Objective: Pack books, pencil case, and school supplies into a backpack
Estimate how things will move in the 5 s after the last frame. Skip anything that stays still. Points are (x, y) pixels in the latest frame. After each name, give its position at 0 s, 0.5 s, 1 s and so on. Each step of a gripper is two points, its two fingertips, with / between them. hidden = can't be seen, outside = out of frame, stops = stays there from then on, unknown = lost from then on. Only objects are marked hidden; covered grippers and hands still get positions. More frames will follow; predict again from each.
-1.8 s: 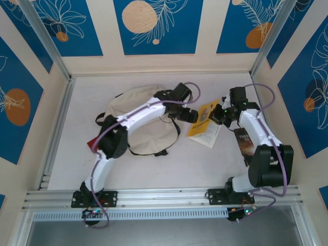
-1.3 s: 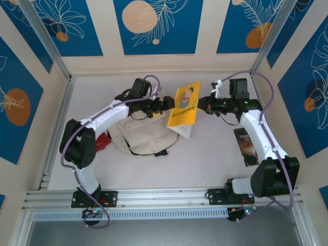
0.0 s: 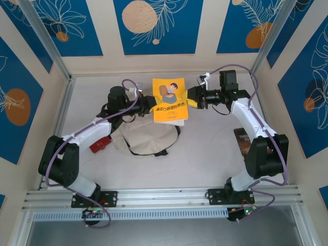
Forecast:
yellow book: (170, 100) (160, 92) (152, 84) (149, 85) (150, 89) (168, 98) (186, 104) (194, 107) (199, 110) (203, 112) (193, 119)
robot's left gripper: (160, 101)/(161, 100) (152, 94)/(153, 93) (146, 87)/(147, 85) (144, 88)/(144, 86) (143, 90)/(144, 89) (138, 106)/(147, 96) (134, 121)/(150, 118) (142, 134)/(156, 134) (153, 137)/(157, 137) (153, 125)/(153, 125) (152, 97)/(152, 97)
robot's right gripper: (183, 95)/(186, 99) (188, 97)/(192, 110) (167, 93)/(168, 109) (160, 87)/(160, 97) (159, 94)/(159, 97) (173, 102)/(173, 105) (191, 108)/(192, 110) (199, 111)/(201, 113) (203, 114)/(204, 116) (207, 117)/(209, 119) (204, 125)/(205, 126)

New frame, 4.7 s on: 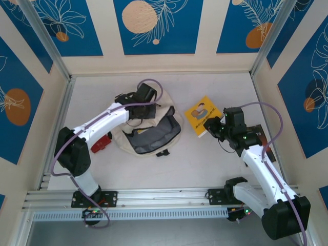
yellow book: (204, 116) (186, 121) (170, 121) (155, 115) (146, 112) (144, 112) hidden hidden hidden hidden hidden
robot's left gripper: (149, 111)/(149, 111) (154, 94)/(154, 94) (157, 95)/(157, 95) (157, 95)/(157, 95) (155, 92)/(155, 92) (154, 93)/(154, 93) (152, 114)/(158, 114) (143, 115)/(160, 114) stops
robot's right gripper: (209, 121)/(210, 122) (195, 124)/(197, 126) (177, 123)/(179, 125) (164, 115)/(165, 117) (151, 108)/(152, 110) (157, 121)/(165, 130) (189, 129)/(201, 136) (233, 126)/(246, 139) (251, 140)/(258, 155) (245, 138)/(252, 153) (227, 129)/(236, 142)

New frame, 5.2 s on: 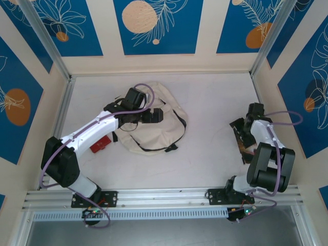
dark Three Days to See book: (253, 143) (253, 143) (253, 143) (253, 143) (252, 142) (244, 135) (219, 122) (210, 118) stops
robot's left gripper: (143, 115)/(160, 114) (144, 115)/(161, 115) (144, 116)/(161, 115) (145, 115)/(162, 115) (145, 116)/(162, 115) (145, 116)/(162, 116) (145, 116)/(162, 116) (150, 116)/(166, 115) (152, 115)/(169, 114) (160, 116)/(176, 116) (181, 119)/(195, 120)
robot's right gripper: (239, 128)/(247, 142) (254, 148)/(259, 164) (253, 152)/(256, 163) (253, 150)/(258, 163) (253, 152)/(258, 165) (247, 147)/(252, 155) (226, 133)/(233, 138) (217, 116)/(228, 123) (216, 112)/(227, 116) (212, 123)/(222, 128) (220, 110)/(233, 117)

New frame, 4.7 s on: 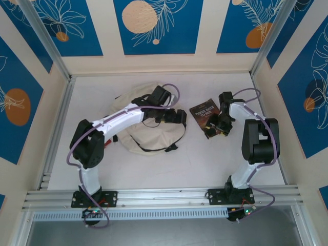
dark Three Days to See book: (210, 118) (210, 118) (208, 121) (204, 126) (200, 131) (198, 132) (197, 119) (185, 108) (176, 104) (175, 102) (160, 91)
robot's left gripper: (170, 118)/(185, 119) (187, 120)/(200, 121) (191, 122)/(200, 123) (188, 126)/(196, 127) (188, 127)/(193, 128) (187, 127)/(193, 128) (176, 109)/(191, 108) (161, 112)/(173, 105) (167, 105)/(171, 100) (166, 98)/(166, 98) (152, 87)/(152, 86)
robot's right gripper: (213, 127)/(223, 132) (219, 110)/(232, 115) (216, 119)/(225, 122) (210, 133)/(218, 136) (210, 134)/(216, 136) (213, 133)/(214, 133) (216, 116)/(216, 116) (198, 106)/(198, 106) (191, 104)/(191, 104) (189, 101)/(193, 106) (179, 101)/(185, 113)

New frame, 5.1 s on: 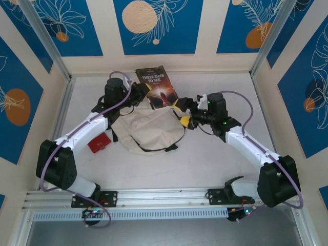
dark Three Days to See book: (157, 88) (153, 83) (151, 81) (162, 85) (186, 94) (205, 107) (207, 109) (210, 111) (211, 113) (194, 120) (178, 118)
robot's left gripper: (149, 86)/(149, 85) (144, 81)/(145, 80) (144, 80)/(144, 79) (143, 87)/(146, 79) (137, 109)/(150, 104) (156, 130)/(169, 130) (161, 132)/(173, 134) (168, 129)/(169, 129) (158, 106)/(158, 106) (159, 94)/(159, 94) (165, 93)/(165, 93)
robot's right gripper: (176, 101)/(181, 114) (169, 87)/(167, 103) (165, 85)/(162, 95) (169, 89)/(169, 91) (200, 96)/(201, 97) (214, 111)/(214, 112) (215, 114)/(216, 116) (218, 115)/(219, 117) (223, 117)/(224, 119) (206, 122)/(207, 123) (188, 121)/(189, 122)

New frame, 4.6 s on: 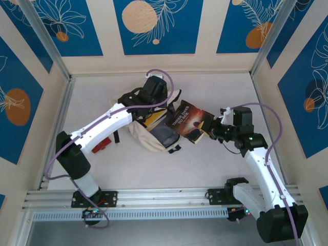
dark Three Days to See book: (190, 121) (175, 117) (160, 113) hidden hidden hidden hidden hidden hidden hidden hidden
beige backpack: (151, 116) (153, 115) (154, 115) (155, 115) (155, 115) (155, 115) (156, 115) (159, 113) (163, 110) (166, 108) (166, 108)
robot's left gripper: (160, 93)/(160, 93) (166, 93)/(166, 93) (166, 93)/(166, 93) (166, 93)/(166, 93) (165, 97)/(165, 97) (138, 112)/(150, 108) (132, 125)/(143, 120) (137, 125)/(145, 121) (150, 115)/(158, 111) (142, 120)/(151, 116) (144, 127)/(150, 123)
robot's right gripper: (202, 124)/(203, 125) (185, 119)/(186, 120) (169, 112)/(170, 113) (157, 105)/(158, 107) (168, 115)/(174, 124) (193, 126)/(202, 135) (183, 109)/(193, 114) (174, 123)/(182, 124) (189, 123)/(195, 125) (169, 125)/(174, 126) (159, 136)/(159, 137)

